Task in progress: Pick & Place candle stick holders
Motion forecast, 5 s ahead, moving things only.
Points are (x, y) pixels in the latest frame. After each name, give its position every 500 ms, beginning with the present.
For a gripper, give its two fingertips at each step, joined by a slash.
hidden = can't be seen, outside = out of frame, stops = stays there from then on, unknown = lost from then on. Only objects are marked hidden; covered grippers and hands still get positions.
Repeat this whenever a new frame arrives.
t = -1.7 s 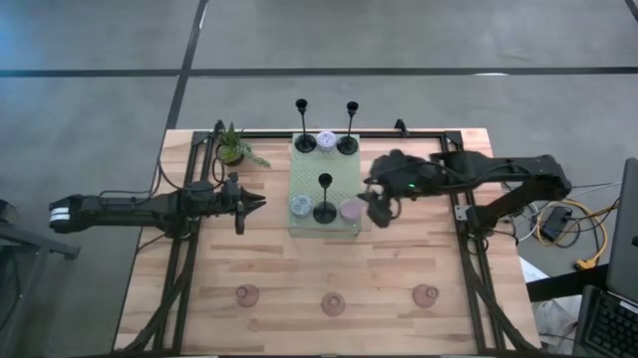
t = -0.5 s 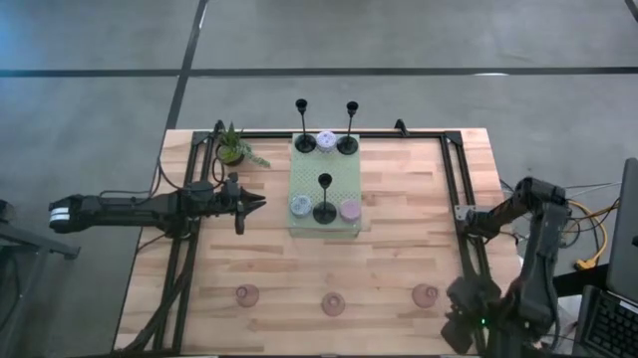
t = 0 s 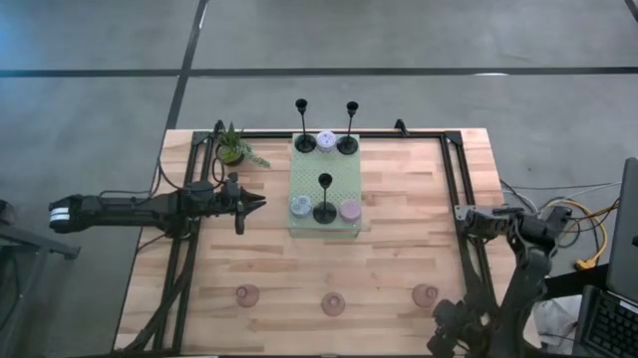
pink glass candlestick holder: (425, 295) (420, 293) (416, 290) (411, 286) (406, 281) (405, 276) (405, 274) (411, 270) (412, 233) (398, 189) (374, 169)
robot's right gripper: (437, 322)/(446, 312) (427, 313)/(441, 301) (416, 298)/(428, 288) (405, 288)/(415, 280) (398, 284)/(411, 274) (398, 276)/(410, 268) (398, 270)/(404, 266) (401, 270)/(407, 265) (401, 234)/(407, 229) (390, 183)/(395, 178) (364, 165)/(368, 159)

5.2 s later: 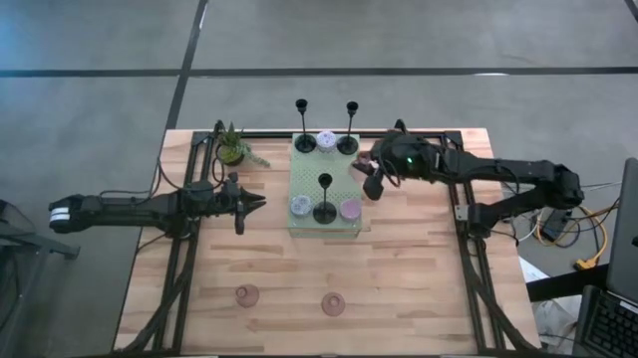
pink glass candlestick holder: (363, 165) (341, 162) (335, 164) (332, 166) (330, 172) (330, 174) stops
robot's right gripper: (353, 163)/(356, 157) (332, 161)/(334, 154) (323, 164)/(325, 157) (321, 167)/(323, 160) (321, 171)/(323, 164) (320, 174)/(322, 167) (320, 172)/(322, 165) (315, 171)/(317, 165) (319, 171)/(321, 164) (319, 175)/(320, 168) (318, 178)/(319, 171)

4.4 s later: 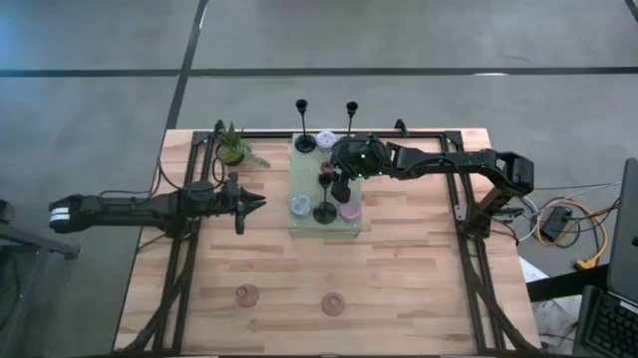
robot's right gripper: (319, 174)/(320, 168) (318, 178)/(319, 171) (318, 178)/(319, 171) (317, 179)/(321, 162) (332, 183)/(336, 165) (375, 205)/(377, 193) (381, 271)/(383, 258) (365, 303)/(367, 289) (347, 319)/(348, 301) (335, 315)/(338, 295) (328, 310)/(330, 293)

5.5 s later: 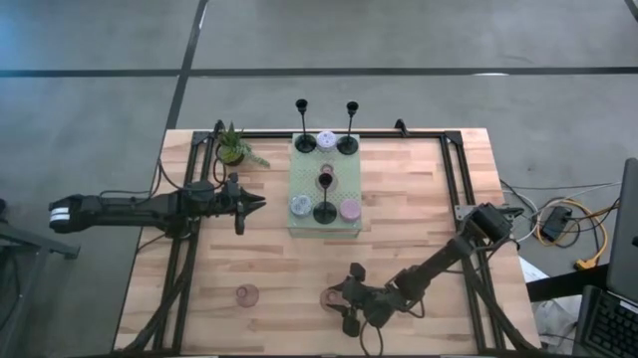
pink glass candlestick holder: (331, 299) (333, 298) (372, 247) (377, 197) (365, 171) (352, 164) (348, 162) stops
robot's right gripper: (324, 304)/(327, 290) (324, 300)/(325, 292) (365, 251)/(368, 244) (382, 185)/(387, 179) (354, 163)/(358, 157) (342, 161)/(346, 155) (340, 158)/(344, 152) (341, 157)/(345, 151) (340, 158)/(346, 150) (339, 160)/(348, 148) (338, 157)/(347, 144)

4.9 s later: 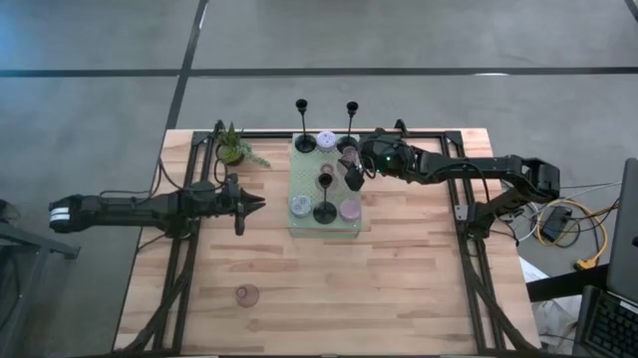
robot's left gripper: (265, 199)/(266, 203) (265, 199)/(266, 203) (265, 199)/(266, 203) (265, 199)/(266, 203) (265, 199)/(265, 203) (265, 199)/(265, 203) (265, 199)/(265, 203) (265, 199)/(265, 203) (263, 203)/(263, 207) (249, 190)/(250, 194) (244, 196)/(244, 200)
robot's right gripper: (338, 159)/(347, 145) (339, 151)/(349, 137) (372, 168)/(375, 158) (406, 183)/(406, 183) (411, 198)/(411, 198) (406, 202)/(406, 202) stops

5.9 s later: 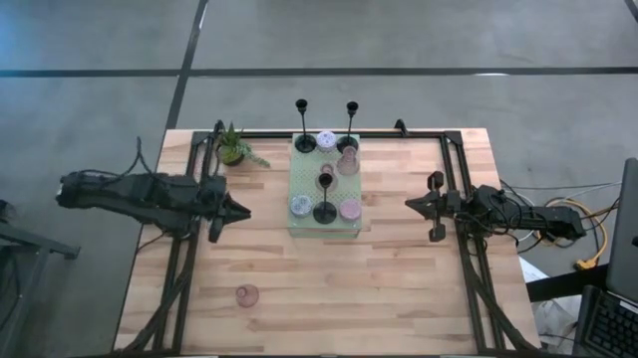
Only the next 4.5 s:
robot's left gripper: (253, 213)/(253, 216) (254, 238)/(254, 241) (230, 264)/(230, 264) (224, 286)/(223, 288) (236, 285)/(228, 295) (246, 284)/(234, 299) (251, 290)/(239, 305) (254, 296)/(243, 309) (255, 301)/(247, 310) (261, 286)/(255, 296)

